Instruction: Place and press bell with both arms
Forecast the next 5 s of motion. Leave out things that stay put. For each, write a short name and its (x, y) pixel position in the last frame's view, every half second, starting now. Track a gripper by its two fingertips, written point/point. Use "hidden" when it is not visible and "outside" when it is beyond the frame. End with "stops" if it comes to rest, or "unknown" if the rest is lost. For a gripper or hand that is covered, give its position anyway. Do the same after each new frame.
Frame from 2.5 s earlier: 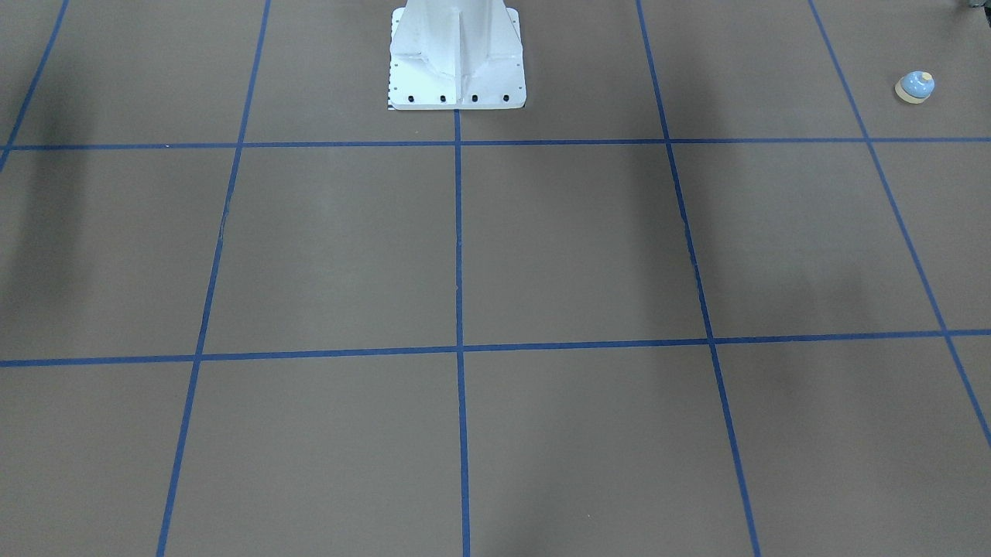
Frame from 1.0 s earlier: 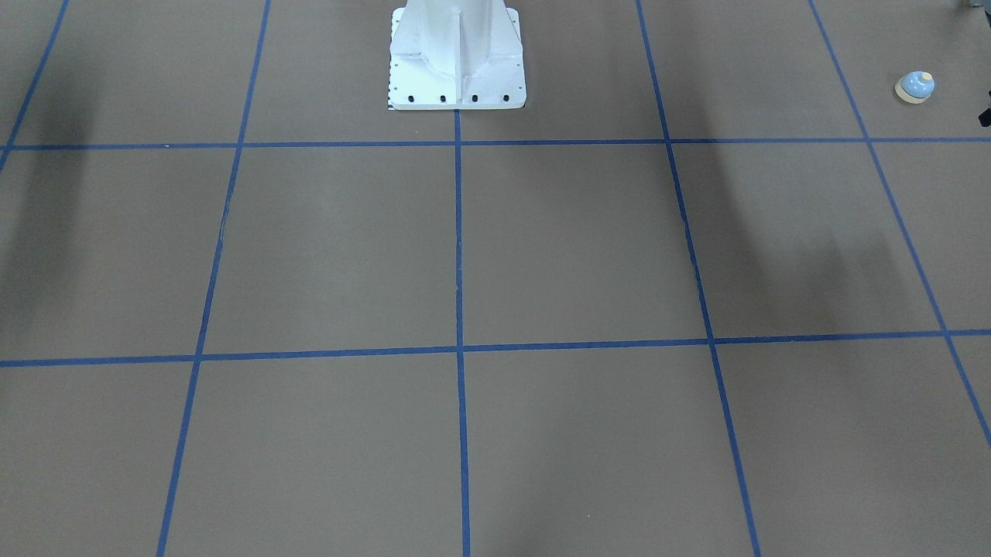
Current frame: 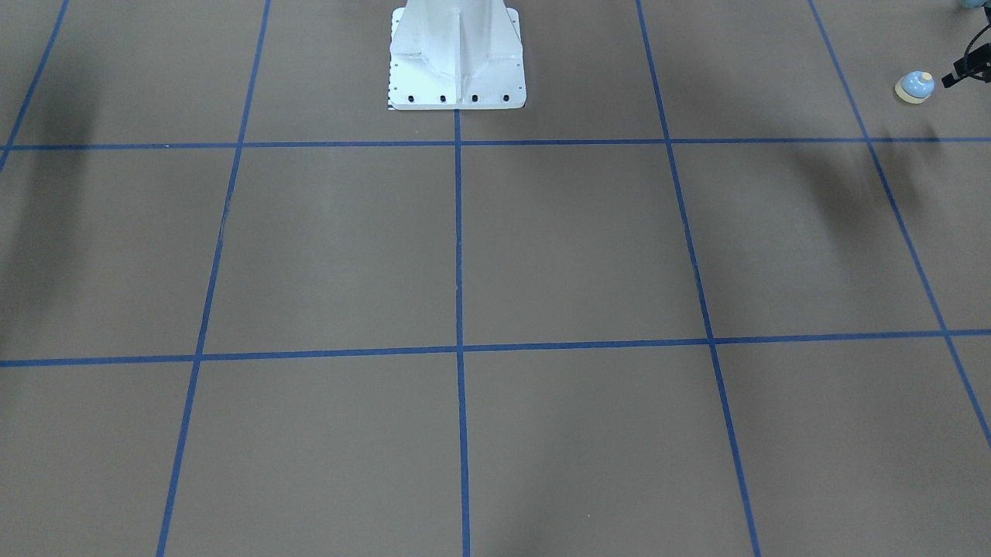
robot's left gripper: (985, 80)/(947, 84) (962, 72)/(934, 82) (953, 67)/(928, 79) (949, 72)/(926, 82) (952, 101)/(922, 108) (935, 97)/(899, 102) (937, 73)/(900, 77) stops

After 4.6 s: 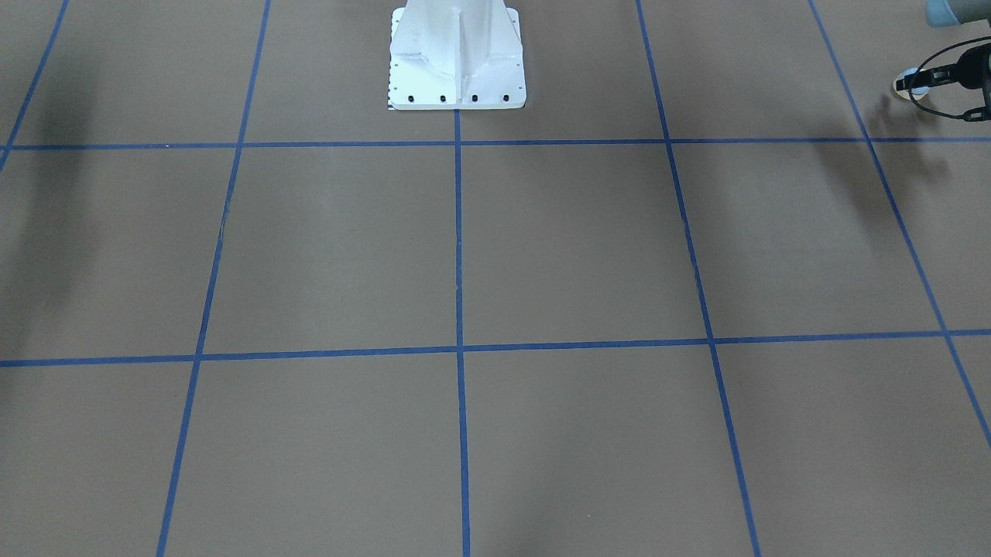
small blue bell: (912, 85) (912, 85) (912, 85) (912, 85) (912, 85) (907, 81) (903, 76) (860, 107) (803, 150) (745, 194) (597, 202)
robot's left gripper: (938, 81)/(900, 86) (936, 81)/(899, 85) (936, 80)/(899, 84) (935, 79)/(899, 83) (932, 79)/(900, 83) (927, 80)/(900, 82) (919, 70)/(893, 70) (897, 86)/(870, 87) (857, 140)/(826, 140) (766, 183)/(729, 187) (620, 191)/(581, 197)

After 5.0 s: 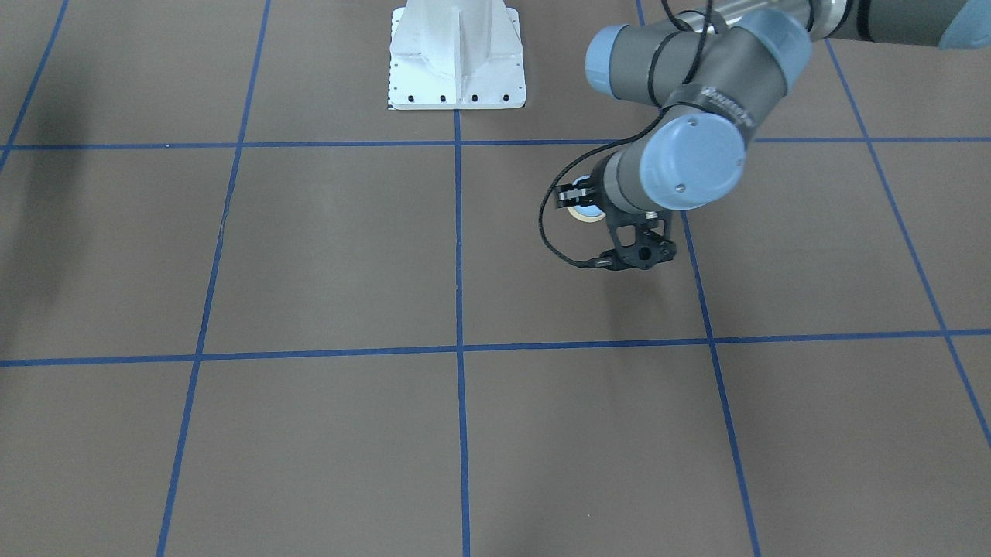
small blue bell: (587, 203) hidden hidden hidden hidden hidden (461, 275) stops
robot's left gripper: (612, 192)/(573, 198) (517, 226)/(479, 232) (482, 250)/(445, 257) (475, 259)/(439, 265) (475, 258)/(435, 265) (474, 257)/(423, 264) (557, 246)/(500, 248) (701, 223)/(647, 217) (762, 221)/(708, 214) stops
robot's right gripper: outside outside outside outside outside outside (30, 228)/outside (204, 236)/(149, 242) (373, 232)/(368, 232) (447, 254)/(447, 254) (455, 265)/(455, 265)

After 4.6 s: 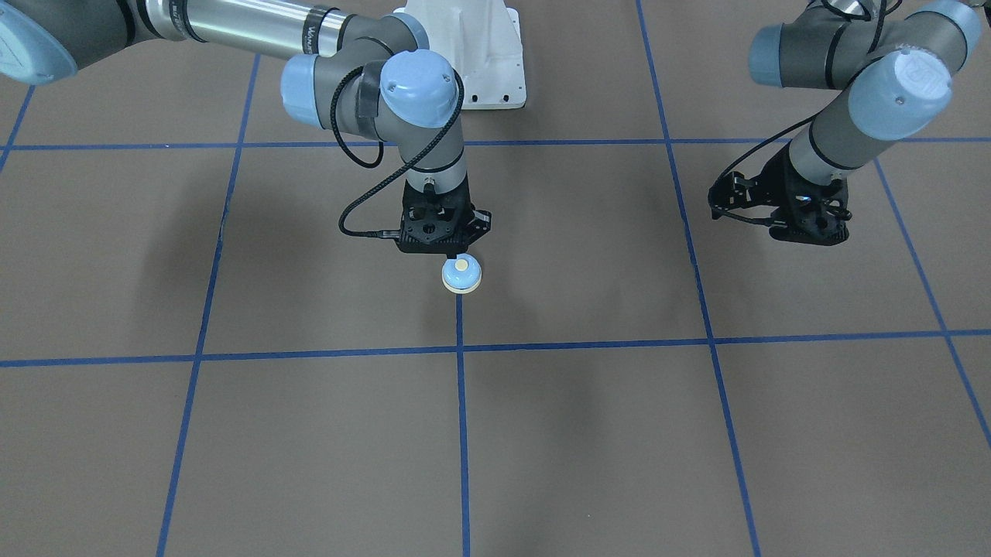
robot's left gripper: (769, 222)/(714, 215) (767, 222)/(713, 215) (765, 221)/(711, 214) (765, 222)/(711, 215) (773, 222)/(718, 215) (824, 222)/(767, 212) (927, 207)/(867, 194) outside/(976, 169) outside outside outside/(988, 166)
robot's right gripper: (452, 259)/(452, 259) (455, 266)/(455, 266) (467, 268)/(467, 268) (436, 251)/(436, 251) (309, 234)/(309, 234) (169, 223)/(117, 225) outside outside outside stops

